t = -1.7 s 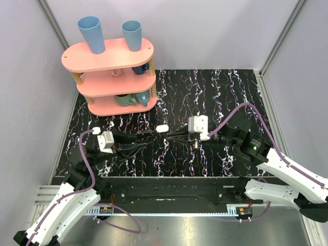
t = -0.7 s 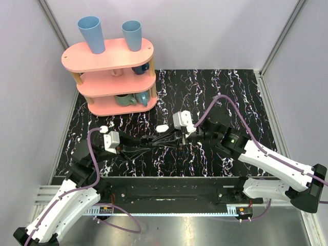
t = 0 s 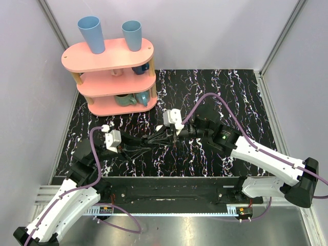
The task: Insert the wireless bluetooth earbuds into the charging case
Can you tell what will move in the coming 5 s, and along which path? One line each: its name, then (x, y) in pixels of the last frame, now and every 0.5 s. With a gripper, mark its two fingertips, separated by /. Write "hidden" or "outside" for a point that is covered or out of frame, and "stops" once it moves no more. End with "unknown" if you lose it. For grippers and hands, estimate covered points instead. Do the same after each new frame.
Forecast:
right gripper: (147, 140)/(147, 143) (146, 140)/(147, 143) (145, 140)/(146, 142) (145, 139)/(145, 142) (144, 139)/(145, 141) (144, 138)/(145, 141) (144, 137)/(145, 141) (143, 136)/(145, 142) (143, 135)/(145, 143) (143, 134)/(145, 144) (145, 133)/(147, 145)

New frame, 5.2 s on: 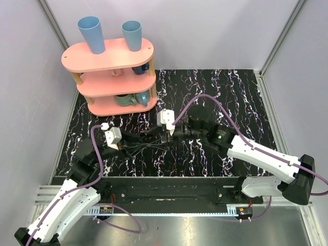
black charging case: (147, 137) (148, 137) (147, 137) (144, 135) (140, 132) stops
left gripper: (150, 144)/(151, 138) (151, 145)/(151, 138) (151, 145)/(151, 138) (148, 143)/(148, 137) (144, 139)/(143, 133) stops
right gripper: (146, 133)/(148, 146) (153, 127)/(153, 145) (157, 115)/(151, 132) (150, 114)/(158, 129) (148, 117)/(161, 129) (141, 126)/(145, 129) (138, 132)/(140, 135) (137, 132)/(139, 134) (138, 132)/(140, 135) (138, 133)/(140, 135) (137, 135)/(139, 138)

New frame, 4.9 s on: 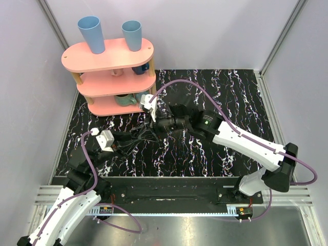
right gripper: (137, 135)/(139, 138) (136, 135)/(138, 137) (136, 135)/(138, 137) (136, 134)/(138, 136) (139, 129)/(140, 141) (141, 124)/(151, 137) (138, 123)/(149, 135) (136, 130)/(152, 139) (143, 124)/(158, 137) (140, 130)/(155, 140) (154, 120)/(167, 133)

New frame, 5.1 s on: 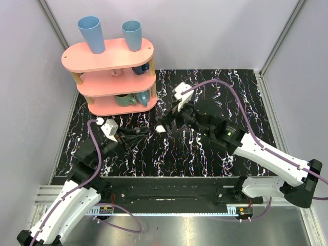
black charging case: (142, 131) (147, 131) (158, 136) (165, 136) (165, 138) (165, 141) stops
left gripper: (147, 135)/(145, 130) (151, 135)/(148, 130) (162, 140)/(161, 135) (168, 140)/(170, 134) (168, 142)/(170, 136) (167, 145)/(169, 139) (166, 146)/(168, 139) (165, 148)/(167, 138) (157, 150)/(154, 135) (144, 147)/(145, 131) (132, 140)/(133, 123)
right gripper: (157, 118)/(169, 132) (175, 104)/(181, 117) (181, 103)/(185, 115) (185, 103)/(189, 115) (187, 102)/(191, 115) (187, 102)/(191, 115) (187, 101)/(191, 114) (187, 101)/(191, 114) (187, 101)/(191, 114) (188, 105)/(193, 117) (207, 99)/(213, 107)

